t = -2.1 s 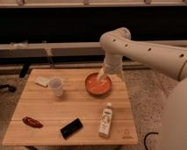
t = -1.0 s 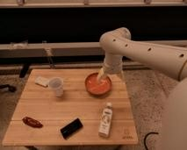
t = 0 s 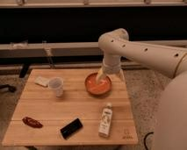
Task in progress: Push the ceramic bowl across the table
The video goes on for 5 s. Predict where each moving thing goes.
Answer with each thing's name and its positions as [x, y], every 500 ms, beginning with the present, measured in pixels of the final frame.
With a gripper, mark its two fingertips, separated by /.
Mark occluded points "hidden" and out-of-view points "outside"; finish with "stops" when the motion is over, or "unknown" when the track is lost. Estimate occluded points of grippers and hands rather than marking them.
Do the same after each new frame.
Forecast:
robot's right gripper: [98, 82]/[119, 80] [98, 82]/[118, 80] [97, 82]/[118, 80] [97, 82]/[117, 79] [97, 83]/[117, 79] [97, 83]/[116, 79] [97, 83]/[116, 79] stops

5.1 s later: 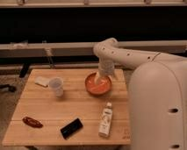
robot's right gripper: [96, 84]/[114, 79] [96, 85]/[114, 80] [96, 85]/[113, 81] [96, 87]/[113, 83] [96, 88]/[113, 84] [96, 89]/[113, 84] [97, 91]/[113, 86] [97, 92]/[114, 87] [97, 92]/[113, 87] stops

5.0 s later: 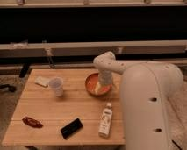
orange ceramic bowl: [98, 84] [98, 85] [98, 85] [99, 86] [99, 86] [99, 87] [98, 88] [98, 90] [98, 91] [97, 93] [96, 94]
robot's right gripper: [97, 93]/[113, 88] [97, 94]/[113, 88] [96, 94]/[112, 88] [96, 94]/[112, 88] [96, 95]/[111, 89] [95, 96]/[111, 89] [94, 96]/[109, 90] [92, 97]/[108, 90] [91, 99]/[106, 91] [89, 99]/[104, 92] [87, 100]/[103, 92]

